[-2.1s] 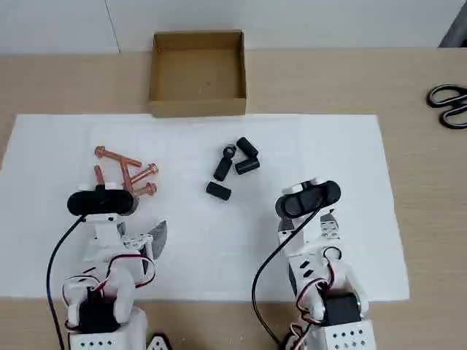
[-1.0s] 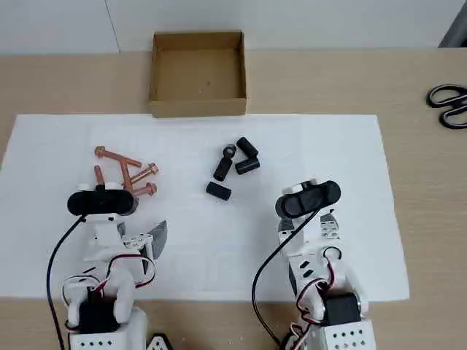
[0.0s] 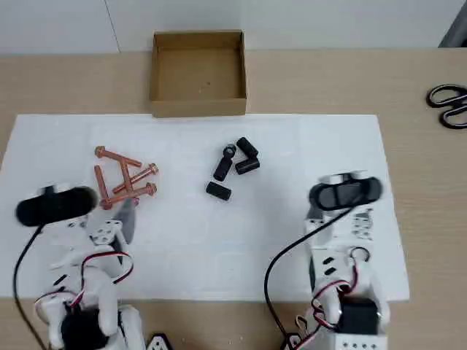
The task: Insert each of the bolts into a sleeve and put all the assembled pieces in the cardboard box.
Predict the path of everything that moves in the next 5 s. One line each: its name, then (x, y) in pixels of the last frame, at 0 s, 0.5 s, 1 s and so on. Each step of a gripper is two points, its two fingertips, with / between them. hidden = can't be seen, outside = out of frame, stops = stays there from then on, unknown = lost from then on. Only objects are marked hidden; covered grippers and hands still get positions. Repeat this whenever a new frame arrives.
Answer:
black sleeve: (218, 191) (218, 191) (218, 191) (218, 191) (218, 191) (218, 191) (217, 191) (218, 188) (223, 183) (228, 178) (252, 180)
left gripper: (86, 206)/(131, 197) (71, 200)/(118, 188) (72, 201)/(120, 189) (74, 201)/(123, 191) (83, 201)/(128, 194) (87, 202)/(131, 195) stops
right gripper: (315, 201)/(357, 198) (327, 195)/(375, 191) (330, 184)/(376, 180) (323, 174)/(366, 169) (271, 176)/(308, 166) (208, 191)/(238, 179) (206, 193)/(232, 180) (207, 191)/(229, 178) (213, 185)/(231, 174) (219, 178)/(233, 169) (243, 179)/(258, 172)

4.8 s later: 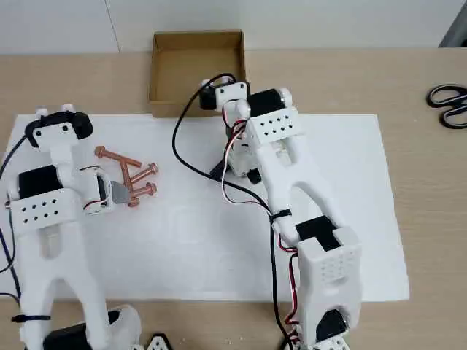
black sleeve: (252, 173) (252, 190) (252, 190) (254, 190) (265, 182) (281, 172) (283, 174) stops
left gripper: (87, 202)/(131, 195) (88, 203)/(132, 196) (88, 203)/(132, 196) (88, 203)/(132, 196) (89, 208)/(133, 204) (91, 205)/(134, 208) (81, 184)/(123, 187) (57, 172)/(99, 169) (64, 166)/(104, 161) (79, 163)/(117, 156) (94, 159)/(130, 152)
right gripper: (243, 172)/(258, 166) (244, 188)/(258, 182) (244, 188)/(258, 182) (245, 188)/(260, 182) (256, 181)/(271, 176) (273, 170)/(288, 166) (275, 171)/(290, 168) stops

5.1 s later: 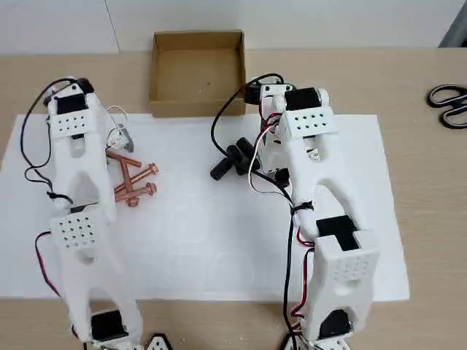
copper bolt: (117, 156) (116, 153) (116, 151) (121, 149) (128, 148) (136, 176) (144, 223) (147, 242) (147, 242) (147, 241) (140, 224)
left gripper: (97, 158)/(132, 151) (104, 156)/(128, 153) (112, 154)/(123, 154) (118, 149)/(128, 151) (125, 144)/(135, 146) (133, 169)/(142, 172) (142, 215)/(151, 217) (146, 233)/(155, 236) (147, 232)/(155, 236) (147, 231)/(156, 234) (139, 214)/(149, 216)
right gripper: (274, 174)/(288, 171) (274, 175)/(288, 171) (274, 176)/(288, 172) (274, 176)/(288, 172) (274, 176)/(288, 172) (274, 176)/(288, 172) (274, 176)/(288, 172) (274, 176)/(288, 172) (274, 176)/(288, 172) (274, 176)/(288, 172) (279, 164)/(295, 160)

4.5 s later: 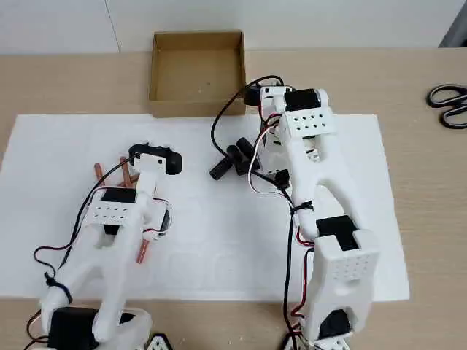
copper bolt: (147, 241) (140, 224) (134, 208) (149, 176) (169, 140) (193, 131) (216, 140) (225, 151) (227, 160) (229, 171) (232, 178)
black sleeve: (282, 178) hidden hidden hidden (242, 192) (240, 195) (239, 200) (238, 204) stops
left gripper: (147, 231)/(156, 234) (139, 214)/(149, 216) (132, 197)/(142, 199) (145, 169)/(157, 169) (164, 139)/(178, 137) (187, 133)/(202, 131) (210, 143)/(226, 141) (219, 152)/(235, 151) (220, 161)/(236, 161) (221, 173)/(237, 173) (225, 180)/(240, 180)
right gripper: (274, 176)/(288, 172) (279, 164)/(295, 160) (285, 152)/(301, 148) (269, 168)/(284, 161) (247, 190)/(262, 182) (235, 201)/(250, 192) (230, 204)/(246, 195) (229, 208)/(245, 199) stops

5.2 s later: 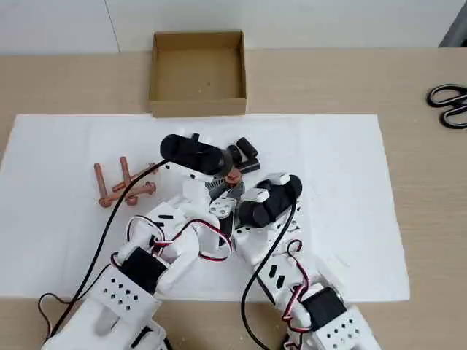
copper bolt: (233, 180) (236, 188) (240, 195) hidden (254, 69) hidden hidden (234, 73) (235, 75) stops
black sleeve: (239, 204) (240, 203) (241, 202) (270, 194) (261, 105) (240, 53) (229, 50) hidden hidden (237, 87) (237, 87)
left gripper: (226, 181)/(242, 182) (224, 180)/(242, 189) (216, 174)/(242, 187) (135, 171)/(177, 171) (89, 182)/(135, 177) (81, 188)/(127, 183) (81, 191)/(127, 185) (81, 192)/(127, 186) stops
right gripper: (232, 208)/(247, 199) (232, 207)/(248, 198) (232, 206)/(248, 198) (260, 193)/(278, 188) (250, 105)/(269, 99) (230, 53)/(247, 47) (220, 49)/(237, 44) (219, 58)/(244, 54) (225, 47)/(259, 41) (237, 25)/(272, 14) (252, 53)/(294, 46)

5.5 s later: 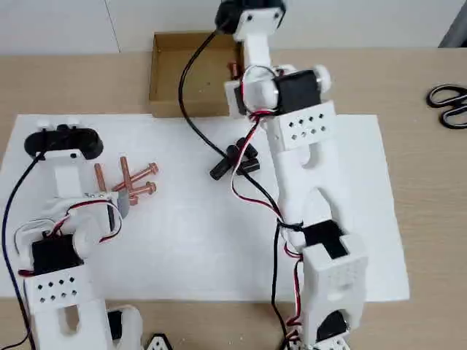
black sleeve: (247, 166) (247, 166) (247, 166) (247, 166) (247, 166) (247, 166) (247, 166) (247, 166) hidden hidden (259, 186)
left gripper: (82, 194)/(128, 190) (84, 196)/(129, 193) (84, 197)/(129, 194) (84, 197)/(129, 194) (84, 197)/(129, 194) (84, 198)/(130, 197) (85, 199)/(131, 198) (85, 199)/(131, 198) (85, 199)/(131, 198) (85, 199)/(131, 198) (87, 203)/(132, 204)
right gripper: (239, 100)/(279, 90) (217, 126)/(253, 121) (203, 140)/(238, 136) (191, 149)/(226, 145) (190, 162)/(223, 160) (192, 161)/(223, 160) (196, 159)/(225, 160) (198, 163)/(222, 159) (204, 168)/(219, 160) (206, 171)/(221, 164) (258, 128)/(275, 123)

